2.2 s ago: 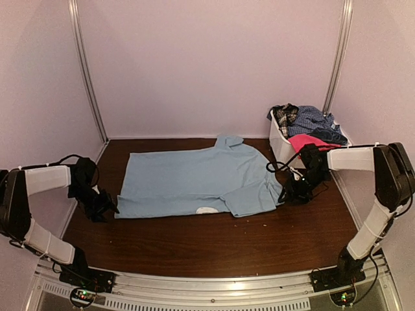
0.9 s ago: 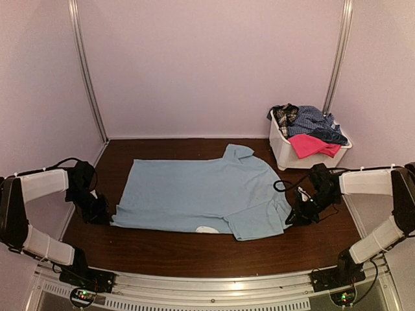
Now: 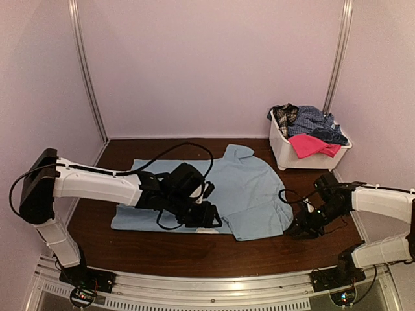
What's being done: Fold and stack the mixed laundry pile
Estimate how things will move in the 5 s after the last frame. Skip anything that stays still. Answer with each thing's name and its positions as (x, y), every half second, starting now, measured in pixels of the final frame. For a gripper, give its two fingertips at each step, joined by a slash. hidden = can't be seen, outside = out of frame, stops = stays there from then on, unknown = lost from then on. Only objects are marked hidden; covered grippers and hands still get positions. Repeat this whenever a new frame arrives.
robot's left gripper: (208, 224)/(221, 224) (228, 235)/(237, 234) (236, 241)/(244, 240) (240, 242)/(241, 242) (239, 228)/(239, 228) (226, 201)/(226, 201) (222, 196)/(222, 196) (215, 196)/(221, 193) (182, 189)/(198, 185) (148, 217)/(165, 213) (129, 228)/(145, 221)
robot's right gripper: (286, 233)/(293, 237) (281, 231)/(287, 234) (279, 231)/(283, 233) (281, 233)/(282, 233) (277, 209)/(277, 210) (265, 188)/(265, 188) (260, 181)/(260, 181) (257, 179)/(263, 182) (273, 189)/(282, 192) (277, 218)/(284, 221) (280, 222)/(287, 225)

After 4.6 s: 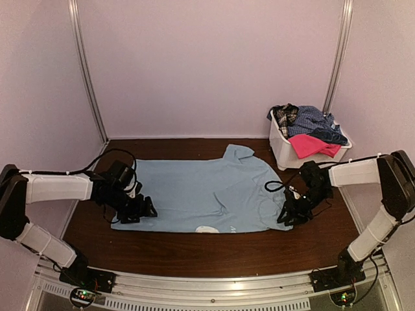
light blue t-shirt: (206, 194) (204, 198) (202, 201) (201, 203) (201, 207) (204, 214) (204, 214) (204, 214) (204, 214) (204, 212) (205, 209)
robot's left gripper: (140, 220)/(157, 215) (128, 232)/(143, 225) (118, 239)/(135, 231) (125, 225)/(142, 219) (124, 228)/(141, 223) (129, 200)/(146, 195) (130, 175)/(148, 170) (130, 174)/(148, 169) (124, 173)/(141, 166) (125, 175)/(141, 168) (126, 178)/(142, 171)
robot's right gripper: (278, 221)/(285, 224) (283, 227)/(290, 229) (281, 227)/(289, 230) (260, 206)/(268, 208) (266, 225)/(273, 227) (260, 196)/(269, 199) (238, 152)/(247, 152) (248, 160)/(259, 158) (253, 166)/(254, 165) (244, 148)/(245, 148) (234, 151)/(247, 149)

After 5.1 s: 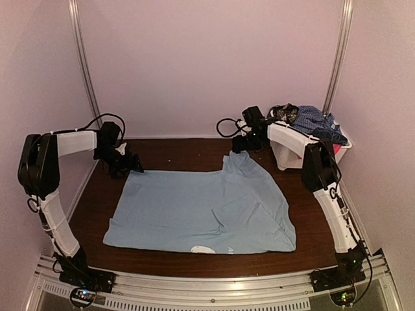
robot's left gripper: (127, 177)/(143, 171) (136, 178)/(146, 175) (126, 187)/(134, 184) (118, 168)/(135, 163) (112, 160)/(130, 155) (112, 164)/(130, 160) (111, 168)/(125, 163) (114, 167)/(123, 165) (122, 166)/(129, 168) (131, 170)/(135, 172) (132, 172)/(132, 172)
robot's right gripper: (234, 150)/(248, 147) (242, 158)/(250, 157) (245, 174)/(252, 174) (252, 153)/(261, 154) (252, 159)/(260, 160) (249, 165)/(256, 164) (251, 163)/(251, 163) (255, 162)/(255, 162) stops

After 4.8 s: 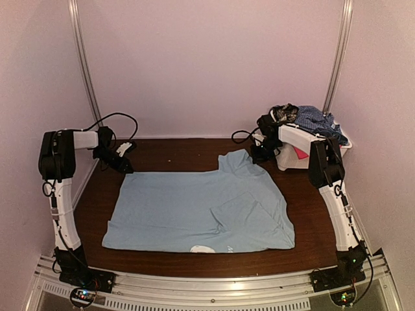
light blue t-shirt: (203, 208) (204, 207) (205, 205) (204, 207) (203, 211) (202, 215) stops
robot's left gripper: (131, 171)/(133, 173) (132, 171)/(132, 171) (131, 165)/(131, 165) (128, 170)/(128, 170) (123, 177)/(123, 177) (124, 186)/(124, 186) (123, 185)/(123, 185) (123, 188)/(123, 188) (122, 183)/(122, 184) (123, 190)/(123, 190) (120, 190)/(124, 193)
robot's right gripper: (255, 162)/(255, 162) (256, 160)/(256, 160) (259, 154)/(259, 154) (264, 158)/(264, 158) (267, 166)/(267, 166) (268, 185)/(268, 185) (270, 180)/(270, 180) (273, 193)/(273, 193) (270, 189)/(270, 189) (272, 201)/(272, 201) (269, 202)/(274, 201)

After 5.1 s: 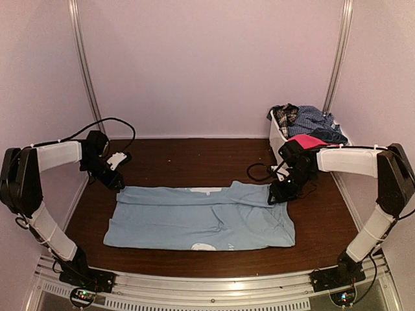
robot's left gripper: (118, 183)/(124, 188) (124, 161)/(130, 166) (188, 161)/(196, 164) (225, 177)/(233, 179) (231, 182)/(238, 182) (239, 180)/(240, 180) (237, 180)/(237, 180) (236, 199)/(236, 199) (224, 217)/(226, 221) (183, 178)/(195, 190) (141, 167)/(164, 173)
robot's right gripper: (269, 203)/(278, 201) (266, 180)/(275, 180) (265, 184)/(274, 186) (267, 188)/(276, 192) (267, 187)/(275, 191) (268, 186)/(268, 186) (270, 182)/(270, 182) (270, 203)/(270, 203) (269, 224)/(274, 226) (256, 199)/(260, 200) (247, 217)/(250, 216)

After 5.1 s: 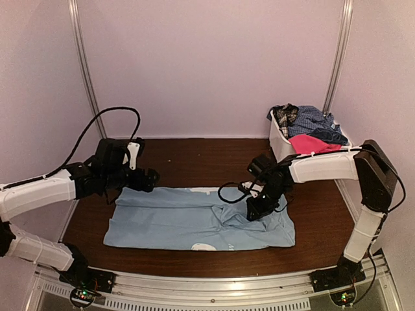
robot's left gripper: (137, 171)/(159, 177) (131, 184)/(149, 186) (137, 205)/(149, 206) (133, 205)/(146, 207) (140, 203)/(152, 203) (127, 218)/(137, 218) (133, 200)/(143, 200) (126, 215)/(135, 215) (183, 186)/(192, 187) (231, 208)/(237, 212) (232, 220)/(238, 224)
robot's right gripper: (248, 220)/(252, 219) (243, 236)/(250, 233) (224, 198)/(232, 196) (205, 188)/(211, 188) (205, 212)/(208, 211) (210, 212)/(215, 210) (221, 201)/(228, 200) (247, 212)/(255, 210) (257, 203)/(263, 204) (255, 221)/(261, 223) (263, 238)/(267, 240)

